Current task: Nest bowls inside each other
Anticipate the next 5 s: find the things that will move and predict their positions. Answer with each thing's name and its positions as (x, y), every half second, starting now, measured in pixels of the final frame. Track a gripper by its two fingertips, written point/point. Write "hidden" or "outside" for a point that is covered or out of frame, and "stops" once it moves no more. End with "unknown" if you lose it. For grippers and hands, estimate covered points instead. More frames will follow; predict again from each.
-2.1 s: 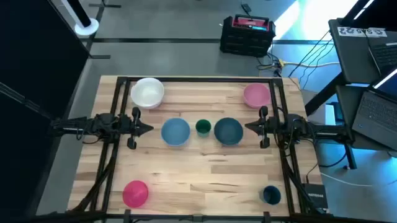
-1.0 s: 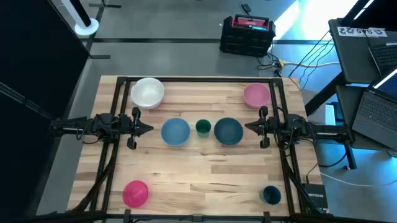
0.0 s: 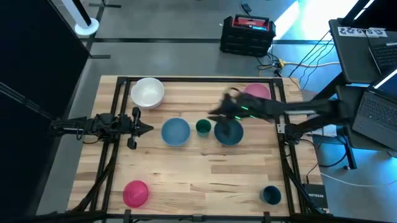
light blue bowl: (176, 132) (176, 132) (176, 132) (178, 132) (185, 121) (203, 106) (228, 121) (230, 131) stops
robot's right gripper: (207, 117)/(208, 113) (184, 111)/(186, 105) (183, 122)/(185, 116) (184, 123)/(185, 120) (180, 114)/(180, 114) (208, 94)/(208, 94) (234, 112)/(234, 112) (234, 121)/(235, 119) (240, 106)/(245, 99) (244, 104)/(249, 99) (244, 105)/(245, 104)

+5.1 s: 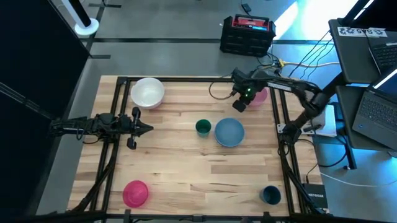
light pink bowl: (254, 94) (241, 112) (232, 127) (230, 131) stops
dark blue cup: (270, 195) (270, 195) (270, 195) (270, 195) (270, 195) (270, 195) (267, 195) (223, 152) (203, 124) stops
robot's right gripper: (244, 103)/(244, 103) (233, 126)/(233, 126) (230, 142)/(230, 141) (240, 158)/(239, 149) (273, 188)/(272, 177) (274, 194)/(274, 183) (270, 189)/(270, 186) (215, 148)/(215, 148) (207, 113)/(207, 113) (207, 115)/(207, 115) (204, 120)/(205, 114)

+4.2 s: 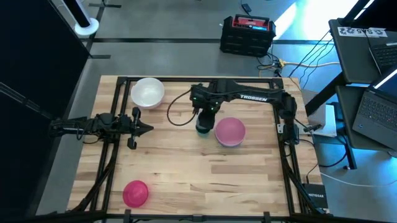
light blue bowl: (230, 132) (230, 132) (230, 132) (230, 132) (230, 132) (230, 132) (227, 132) (228, 125) (236, 111) (242, 109) (246, 109)
dark teal bowl: (229, 133) (229, 133) (229, 133) (229, 133) (229, 133) (229, 133) (227, 133) (227, 126) (235, 112) (241, 110) (245, 111)
light pink bowl: (230, 131) (230, 131) (230, 131) (230, 131) (230, 131) (230, 131) (227, 131) (228, 123) (237, 110) (244, 108) (249, 108)
green cup: (203, 128) (203, 128) (203, 128) (203, 128) (203, 128) (203, 128) (203, 128) (175, 126) (167, 129) (164, 136) (164, 144)
dark blue cup: (204, 124) (204, 124) (204, 124) (204, 125) (204, 125) (204, 125) (204, 125) (169, 125) (161, 128) (159, 135) (158, 144)
robot's left gripper: (153, 128)/(153, 128) (153, 128)/(153, 128) (153, 128)/(153, 128) (153, 128)/(153, 128) (153, 128)/(153, 128) (153, 128)/(153, 128) (153, 128)/(153, 128) (153, 128)/(153, 128) (152, 118)/(152, 120) (153, 99)/(157, 103) (153, 99)/(156, 104)
robot's right gripper: (207, 114)/(207, 114) (207, 117)/(207, 116) (209, 122)/(210, 115) (227, 134)/(226, 125) (233, 146)/(232, 137) (226, 149)/(227, 140) (222, 148)/(223, 143) (223, 137)/(223, 137) (229, 124)/(229, 124) (240, 123)/(240, 123) (243, 123)/(243, 123)

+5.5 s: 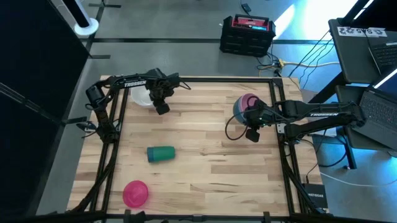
light blue bowl: (247, 110) (251, 108) (254, 108) (254, 108) (249, 108) (211, 108) (197, 120) (198, 123) stops
dark teal bowl: (246, 111) (250, 109) (252, 109) (253, 109) (248, 110) (210, 110) (197, 121) (198, 125) stops
light pink bowl: (250, 108) (254, 107) (256, 107) (257, 107) (252, 107) (214, 107) (198, 117) (198, 121) stops
white bowl: (148, 92) (174, 109) (195, 120) (196, 124) stops
green cup: (164, 153) (165, 164) (167, 174) (173, 186) (178, 197) (184, 204) stops
dark blue cup: (158, 154) (159, 165) (161, 177) (167, 189) (172, 201) (179, 209) stops
robot's left gripper: (157, 104)/(158, 104) (177, 124)/(177, 124) (194, 139)/(194, 139) (198, 143)/(197, 145) (196, 133)/(196, 138) (173, 106)/(175, 112) (143, 105)/(145, 111) (137, 105)/(138, 110) (137, 105)/(138, 111) (151, 132)/(150, 138) (160, 188)/(159, 194)
robot's right gripper: (244, 123)/(244, 123) (248, 121)/(248, 121) (250, 121)/(250, 121) (251, 121)/(251, 121) (247, 122)/(247, 122) (211, 124)/(211, 124) (194, 131)/(194, 131) (195, 137)/(195, 137) (190, 139)/(192, 131) (193, 139)/(195, 129) (205, 158)/(206, 146)

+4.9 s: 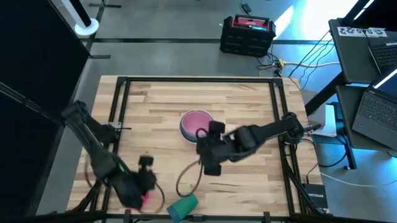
green cup: (185, 205) (185, 205) (189, 204) (192, 203) (194, 198) (186, 180) (179, 155) (188, 152) (188, 154) (190, 158) (192, 163)
dark blue cup: (179, 209) (179, 209) (182, 208) (185, 206) (187, 200) (179, 180) (166, 148) (167, 136) (166, 131) stops
robot's left gripper: (157, 181)/(156, 187) (166, 204)/(165, 210) (168, 207)/(167, 213) (182, 201)/(181, 206) (189, 197)/(189, 197) (173, 170)/(173, 170) (163, 131)/(163, 131) (164, 127)/(164, 127) (164, 125)/(164, 125) stops
robot's right gripper: (202, 154)/(204, 142) (218, 160)/(220, 148) (219, 159)/(222, 147) (219, 159)/(222, 147) (219, 159)/(222, 147) (226, 167)/(228, 154) (244, 175)/(249, 165) (245, 173)/(251, 163) (244, 173)/(250, 164) (243, 172)/(249, 164) (241, 170)/(248, 161)

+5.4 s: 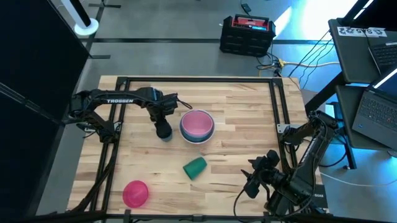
green cup: (195, 168) (198, 172) (200, 175) (203, 175) (205, 176) (206, 177) (211, 175) (200, 157) (176, 131) (159, 126) (160, 127)
robot's left gripper: (161, 123)/(162, 126) (169, 127)/(169, 130) (180, 169)/(180, 170) (192, 177)/(192, 178) (197, 179)/(197, 180) (197, 177)/(197, 182) (204, 169)/(205, 173) (195, 166)/(195, 166) (165, 125)/(165, 125) (150, 120)/(150, 120) (151, 122)/(151, 122)

